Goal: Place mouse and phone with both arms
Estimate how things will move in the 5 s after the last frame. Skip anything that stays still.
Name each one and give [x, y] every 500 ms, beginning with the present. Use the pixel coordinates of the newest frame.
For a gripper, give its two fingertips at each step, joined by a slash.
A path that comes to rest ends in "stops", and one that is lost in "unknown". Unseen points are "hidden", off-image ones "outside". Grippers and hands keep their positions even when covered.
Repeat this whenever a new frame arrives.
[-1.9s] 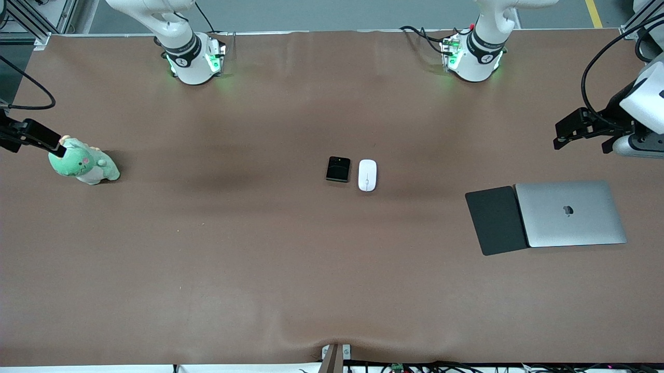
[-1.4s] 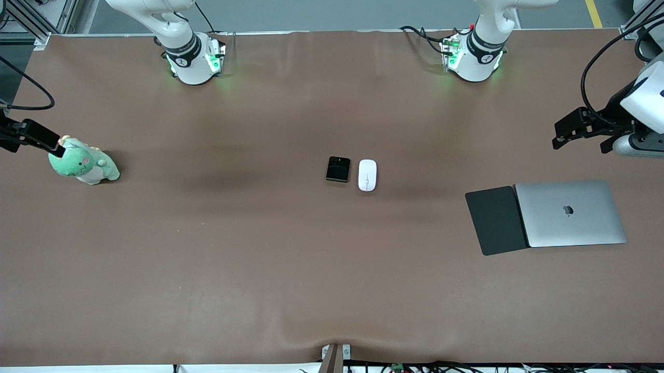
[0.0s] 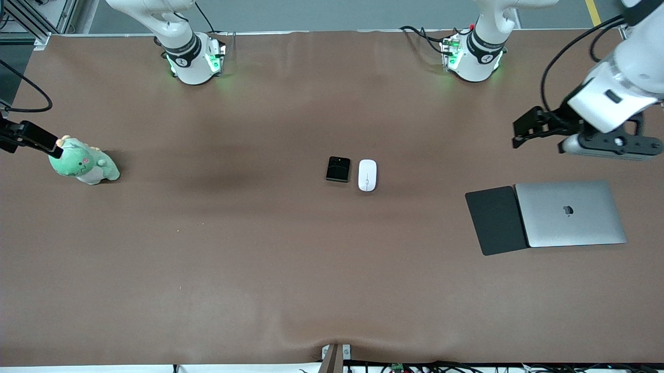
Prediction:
robot's left gripper: [515, 145]/[557, 149] [451, 153]/[489, 154] [401, 165]/[436, 164] [369, 177]/[400, 176] [358, 184]/[386, 182] [355, 185]/[382, 183] [354, 181]/[380, 179] [351, 180]/[377, 177] [354, 179]/[379, 176] [357, 180]/[375, 178] [372, 185]/[389, 183]

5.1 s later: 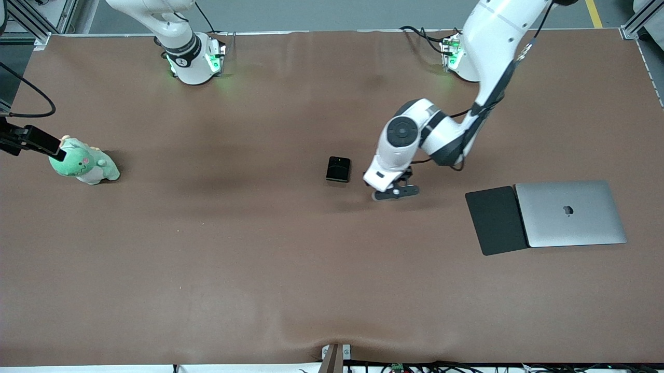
white computer mouse: hidden [439, 191] [481, 199] [498, 209] [499, 217] stops
robot's left gripper: [376, 186]/[394, 183] [433, 195]/[451, 193] [480, 202]/[498, 201] [489, 212]/[507, 211] [490, 220]/[508, 220] [489, 222]/[516, 223] [490, 223]/[521, 224] [485, 211]/[519, 211] [487, 193]/[524, 193] [500, 176]/[540, 177] [501, 140]/[544, 142]
robot's right gripper: [21, 152]/[62, 157] [65, 157]/[107, 157] [169, 176]/[206, 171] [275, 174]/[306, 176] [313, 170]/[340, 172] [322, 169]/[348, 170] [326, 166]/[352, 169] [324, 166]/[349, 168] stops

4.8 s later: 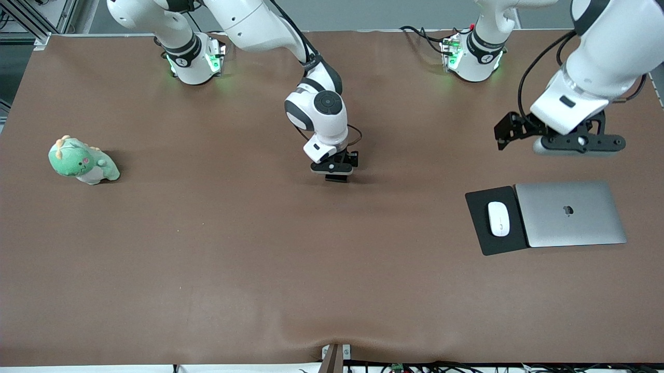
small black phone: [338, 169] [327, 176] [258, 180] [186, 184] [118, 185] [121, 184] [129, 181] [135, 177] [139, 173] stops
robot's left gripper: [501, 148]/[543, 149] [513, 129]/[558, 133] [522, 126]/[566, 130] [518, 128]/[562, 133] [513, 126]/[557, 131] [512, 126]/[555, 132] [514, 127]/[558, 133] [522, 129]/[566, 134] [527, 131]/[571, 134] stops
robot's right gripper: [326, 169]/[348, 170] [314, 173]/[337, 176] [269, 175]/[295, 180] [174, 177]/[201, 180] [104, 180]/[130, 181] [114, 179]/[136, 180] [121, 178]/[142, 178] [124, 175]/[144, 174] [127, 171]/[147, 170] [130, 169]/[150, 168] [119, 169]/[144, 168]

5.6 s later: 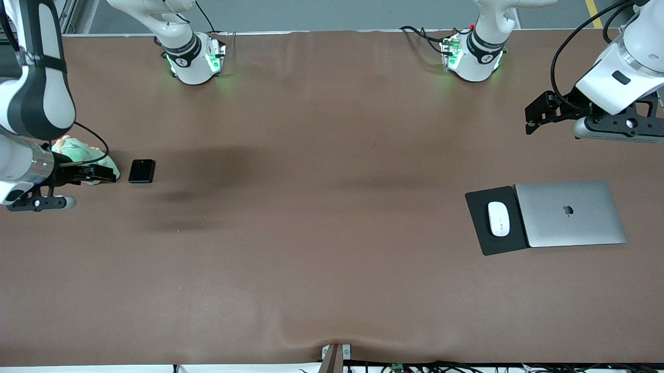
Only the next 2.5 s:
robot's left gripper: [528, 131]/[573, 135] [528, 131]/[572, 135] [527, 131]/[572, 135] [528, 131]/[573, 135] [540, 130]/[585, 133] [548, 130]/[594, 132]
robot's right gripper: [80, 181]/[113, 179] [65, 176]/[104, 173] [38, 149]/[80, 149] stops

